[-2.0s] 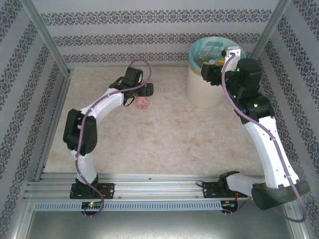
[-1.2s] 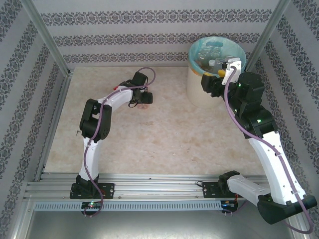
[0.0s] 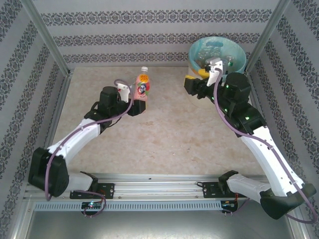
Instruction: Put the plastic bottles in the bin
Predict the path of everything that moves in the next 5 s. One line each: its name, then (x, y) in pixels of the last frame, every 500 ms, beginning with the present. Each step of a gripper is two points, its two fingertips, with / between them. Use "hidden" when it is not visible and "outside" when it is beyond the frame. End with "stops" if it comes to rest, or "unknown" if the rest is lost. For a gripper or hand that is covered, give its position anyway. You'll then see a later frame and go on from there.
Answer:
pink-labelled bottle with white cap: (142, 90) (145, 87) (143, 86) (141, 85) (142, 87) (154, 76) (180, 51) (204, 38) (207, 49) (207, 52) (205, 52)
robot's left gripper: (138, 101)/(146, 103) (143, 97)/(147, 104) (145, 97)/(147, 106) (142, 95)/(144, 103) (144, 99)/(145, 109) (142, 94)/(145, 109) (123, 87)/(137, 96) (120, 92)/(136, 98) (119, 94)/(135, 99) stops
robot's right gripper: (186, 77)/(198, 72) (158, 87)/(167, 78) (147, 92)/(154, 80) (141, 88)/(148, 75) (138, 93)/(143, 80) (137, 92)/(140, 83) (178, 45)/(190, 39) (198, 38)/(210, 36) (204, 50)/(215, 49) (202, 46)/(219, 46) (202, 35)/(213, 33)

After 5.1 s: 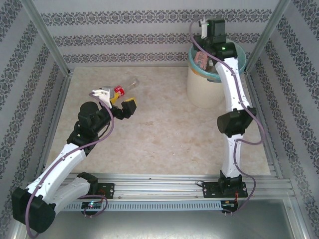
clear cola bottle with red label and cap: (122, 90) (122, 90) (122, 90) (122, 90) (122, 90) (123, 91) (124, 92) (125, 92) (130, 79) (142, 83) (152, 91)
robot's left gripper: (119, 94)/(135, 99) (118, 96)/(134, 100) (117, 98)/(133, 101) (107, 84)/(123, 83) (109, 89)/(123, 89) (111, 88)/(124, 89) (118, 95)/(128, 97) (119, 97)/(128, 98) (117, 77)/(126, 79) (144, 90)/(149, 98) (154, 99)/(156, 109)
robot's right gripper: (197, 40)/(207, 38) (203, 50)/(211, 49) (204, 48)/(212, 48) (198, 43)/(210, 42) (191, 82)/(201, 80) (193, 81)/(203, 78) (194, 81)/(205, 78) (195, 81)/(206, 78) (186, 80)/(198, 77) (160, 82)/(171, 73) (147, 89)/(153, 80)

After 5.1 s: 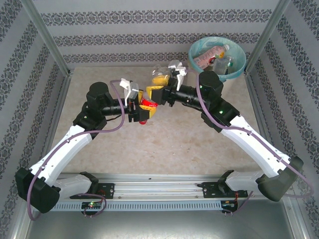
clear cola bottle with red label and cap: (154, 93) (195, 54) (226, 54) (237, 56) (234, 59) (233, 62) (233, 62) (233, 62) (234, 62) (236, 62) hidden
robot's left gripper: (154, 99)/(156, 109) (140, 83)/(151, 100) (127, 83)/(143, 96) (126, 86)/(142, 98) (126, 88)/(142, 100) (127, 89)/(142, 100) (127, 89)/(143, 100) (127, 90)/(143, 101) (131, 90)/(147, 100) stops
robot's right gripper: (147, 88)/(153, 81) (188, 50)/(197, 46) (228, 30)/(237, 30) (240, 37)/(249, 38) (234, 53)/(241, 54) (226, 49)/(242, 51) (232, 25)/(245, 26) (223, 29)/(233, 30) (231, 26)/(239, 27) (235, 40)/(242, 42) (235, 45)/(241, 47)

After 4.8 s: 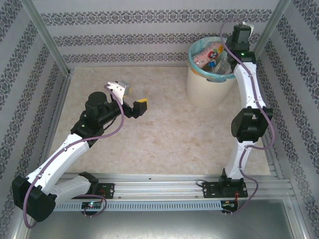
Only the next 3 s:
robot's left gripper: (132, 89)/(147, 100) (132, 90)/(147, 100) (133, 89)/(148, 99) (110, 88)/(129, 89) (89, 114)/(108, 112) (92, 116)/(109, 116) (92, 112)/(109, 111)
robot's right gripper: (234, 42)/(240, 44) (235, 45)/(241, 47) (223, 28)/(239, 32) (204, 46)/(222, 47) (206, 114)/(222, 113) (207, 115)/(222, 114) (212, 106)/(229, 109)

